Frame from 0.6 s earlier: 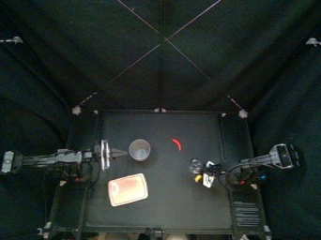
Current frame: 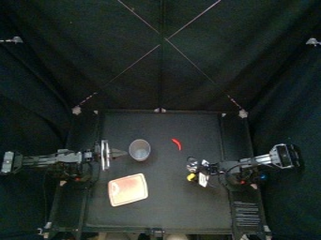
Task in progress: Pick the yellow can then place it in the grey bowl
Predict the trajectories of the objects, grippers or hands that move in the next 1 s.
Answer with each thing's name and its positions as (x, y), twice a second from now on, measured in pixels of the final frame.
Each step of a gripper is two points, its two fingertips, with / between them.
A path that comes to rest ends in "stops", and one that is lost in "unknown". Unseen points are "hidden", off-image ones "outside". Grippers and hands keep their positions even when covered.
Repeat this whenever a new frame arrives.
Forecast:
yellow can: (192, 177) (169, 153) (147, 147)
right gripper: (192, 180)/(194, 174) (170, 157)/(170, 150) (148, 151)/(148, 144)

